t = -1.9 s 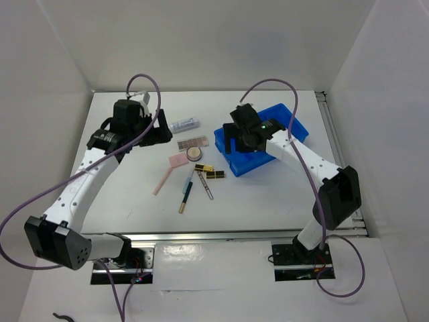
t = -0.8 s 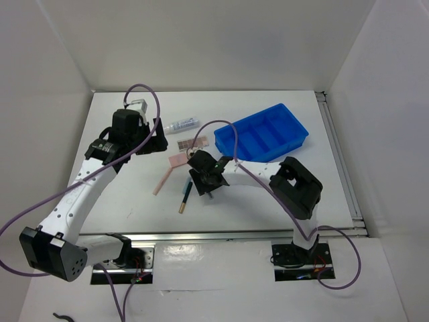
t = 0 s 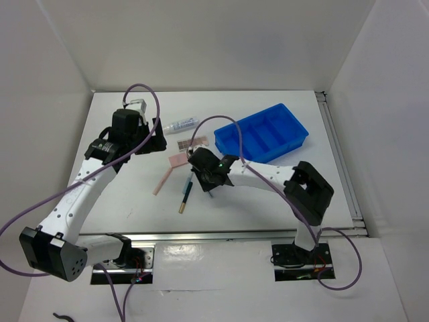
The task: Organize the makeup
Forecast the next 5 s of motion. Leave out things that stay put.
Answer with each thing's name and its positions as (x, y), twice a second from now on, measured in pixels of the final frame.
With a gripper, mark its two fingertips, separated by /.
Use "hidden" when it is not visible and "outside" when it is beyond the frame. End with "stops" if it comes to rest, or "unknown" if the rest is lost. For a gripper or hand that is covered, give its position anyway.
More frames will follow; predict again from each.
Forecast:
patterned silver makeup pencil: (204, 184) (224, 146) (234, 142) (234, 148) (235, 151) (237, 153) (237, 153) (237, 153) (237, 153) hidden (237, 153)
dark green pen with gold cap: (186, 197) (186, 197) (186, 197) (186, 197) (186, 197) (187, 197) (198, 187) (226, 147) (232, 146) hidden (229, 152)
light blue makeup pen: (188, 180) (188, 180) (188, 180) hidden hidden hidden (178, 174) stops
robot's left gripper: (143, 144)/(165, 142) (143, 140)/(166, 137) (142, 139)/(165, 137) (141, 139)/(164, 137) (138, 139)/(161, 136) (136, 141)/(160, 139) (137, 142)/(160, 140) (145, 149)/(167, 148) (146, 151)/(168, 150) (139, 150)/(162, 147) (134, 154)/(157, 149)
robot's right gripper: (205, 186)/(206, 185) (225, 145)/(227, 144) (233, 144)/(237, 143) (213, 151)/(228, 147) (186, 191)/(202, 186) (184, 198)/(191, 196) (199, 190)/(201, 190) (231, 139)/(232, 138) (232, 141)/(243, 138) (205, 144)/(219, 141) (174, 172)/(188, 170)

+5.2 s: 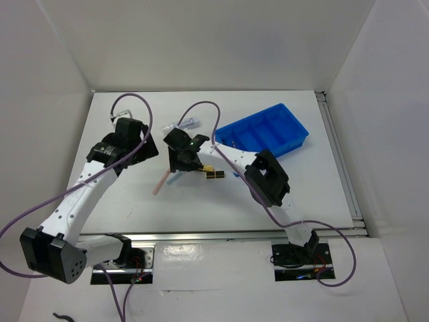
light blue makeup pen: (179, 174) (183, 177) (189, 183) (208, 171) (229, 153) (234, 151) stops
pink makeup stick: (162, 181) (162, 181) (162, 181) (162, 181) (162, 181) (162, 181) (163, 181) (168, 166) (197, 146) (247, 143) (237, 144)
robot's left gripper: (131, 158)/(153, 150) (126, 149)/(147, 138) (127, 149)/(149, 139) (130, 155)/(152, 148) (136, 163)/(157, 159) (146, 173)/(165, 171) (153, 182)/(168, 181) (160, 182)/(162, 182) (209, 127)/(211, 127) (246, 142)/(248, 141) (237, 138)/(240, 137)
robot's right gripper: (174, 171)/(187, 170) (178, 172)/(188, 173) (188, 183)/(190, 183) (222, 124)/(224, 123) (236, 136)/(238, 135) (229, 142)/(242, 138) (236, 126)/(250, 124) (245, 121)/(259, 121) (247, 131)/(264, 133) (269, 139)/(285, 145) (268, 144)/(285, 149)

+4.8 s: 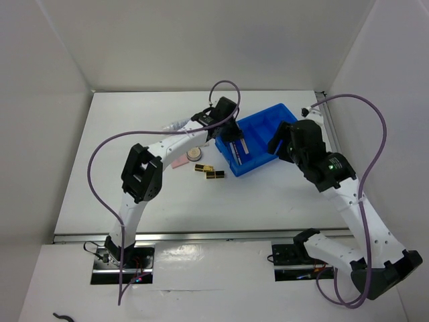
pink makeup stick: (241, 140) (230, 150) (229, 150) hidden hidden hidden (229, 150) (229, 150) (229, 150) hidden hidden
gold and black lipstick: (204, 168) (204, 168) (204, 168) (204, 168) (204, 168) (206, 166) hidden hidden hidden (249, 139) (249, 139)
robot's left gripper: (241, 138)/(243, 137) (228, 145)/(241, 137) (200, 130)/(216, 121) (139, 132)/(155, 119) (139, 139)/(155, 126) (138, 138)/(154, 126) (140, 138)/(157, 127) (142, 136)/(158, 125) (141, 136)/(158, 126) (139, 142)/(156, 132) (138, 142)/(156, 133)
robot's right gripper: (270, 143)/(287, 149) (265, 146)/(282, 150) (232, 162)/(249, 160) (198, 171)/(212, 160) (200, 170)/(209, 161) (202, 168)/(205, 164) (215, 129)/(219, 126) (246, 128)/(251, 126) (233, 129)/(247, 126) (204, 176)/(220, 176) (210, 183)/(221, 182)

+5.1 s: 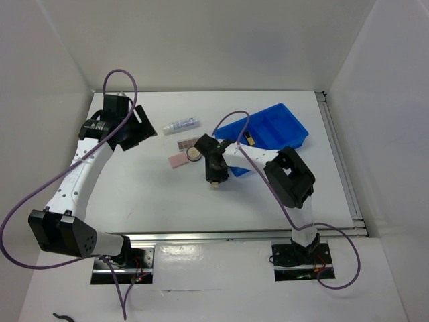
black lipstick with gold trim: (215, 178) hidden hidden hidden (245, 134) (245, 134) (245, 134) (245, 134) hidden hidden (245, 134)
round beige powder jar: (194, 154) (194, 154) (194, 154) (194, 154) (194, 154) (194, 154) (194, 154) (193, 154) (195, 146) (203, 133) (266, 119)
robot's left gripper: (138, 142)/(155, 133) (139, 142)/(157, 133) (159, 144)/(176, 137) (163, 145)/(181, 140) (149, 140)/(167, 133) (134, 146)/(151, 135) (134, 149)/(151, 139) (133, 150)/(151, 140) (133, 149)/(151, 140) (136, 148)/(154, 138) (144, 145)/(162, 137)
robot's right gripper: (212, 182)/(219, 181) (215, 158)/(220, 157) (255, 132)/(260, 132) (248, 137)/(260, 136) (202, 136)/(215, 131) (182, 152)/(201, 146) (186, 157)/(201, 152) (185, 158)/(202, 153) (185, 155)/(199, 152) (195, 131)/(210, 128) (259, 117)/(274, 119)

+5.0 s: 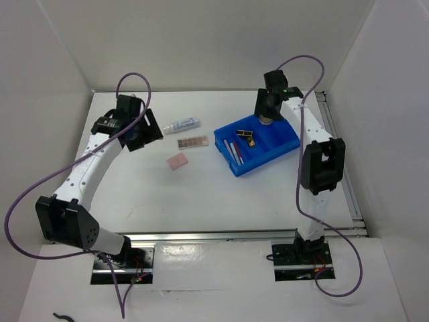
round beige powder jar: (266, 118) (263, 128) (263, 134) stops
pink rectangular compact: (178, 161) (178, 161) (178, 161) (178, 161) (178, 161) (178, 161) (178, 161) (178, 161) hidden (276, 136) (273, 139)
robot's left gripper: (144, 145)/(161, 137) (147, 147)/(164, 140) (148, 147)/(166, 140) (137, 151)/(154, 142) (120, 151)/(137, 138) (121, 150)/(138, 138) (121, 150)/(138, 138) (120, 150)/(138, 138) (121, 149)/(138, 138) stops
robot's right gripper: (258, 116)/(273, 119) (257, 126)/(271, 129) (259, 123)/(269, 124) (191, 131)/(206, 127) (170, 155)/(187, 147) (169, 164)/(184, 154) (169, 168)/(183, 158) (178, 166)/(192, 156) (239, 116)/(258, 113) (269, 133)/(287, 133) (264, 137)/(282, 135)

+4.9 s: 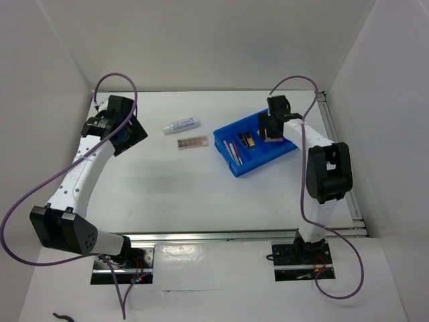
blue divided tray: (261, 139) (259, 140) (259, 140) (259, 140) (259, 140) (251, 144) (229, 155) stops
patterned silver makeup pencil: (238, 153) (237, 154) (237, 154) (237, 154) (236, 154) (228, 157) (205, 167) stops
light blue makeup pen: (235, 154) (233, 155) (233, 155) (233, 155) (233, 155) (225, 158) (200, 169) stops
pink makeup stick: (229, 151) (227, 152) (227, 152) (227, 152) (227, 152) (220, 157) (195, 167) stops
gold and black lipstick: (249, 140) (248, 140) (248, 140) (248, 140) (247, 141) (241, 145) (219, 154) stops
black lipstick with gold trim: (243, 141) (241, 142) (241, 142) (241, 142) (241, 142) hidden (211, 156) stops
round beige powder jar: (263, 134) (262, 135) (262, 135) (262, 135) (262, 135) hidden (234, 149) stops
pink rectangular compact: (273, 138) (271, 144) (271, 145) (271, 145) (270, 145) (263, 149) (241, 161) stops
robot's left gripper: (123, 149)/(141, 138) (125, 149)/(143, 138) (129, 147)/(146, 137) (140, 146)/(158, 138) (140, 146)/(158, 138) (141, 132)/(159, 125) (141, 136)/(159, 129) (133, 136)/(150, 126) (157, 118)/(176, 116) (168, 111)/(184, 117) (174, 115)/(188, 126)
robot's right gripper: (265, 137)/(282, 135) (264, 137)/(281, 135) (258, 126)/(265, 125) (237, 119)/(249, 118) (231, 143)/(237, 142) (218, 158)/(218, 158) (183, 166)/(185, 165) (183, 120)/(197, 117) (203, 119)/(218, 121) (253, 90)/(269, 94) (254, 101)/(270, 105)

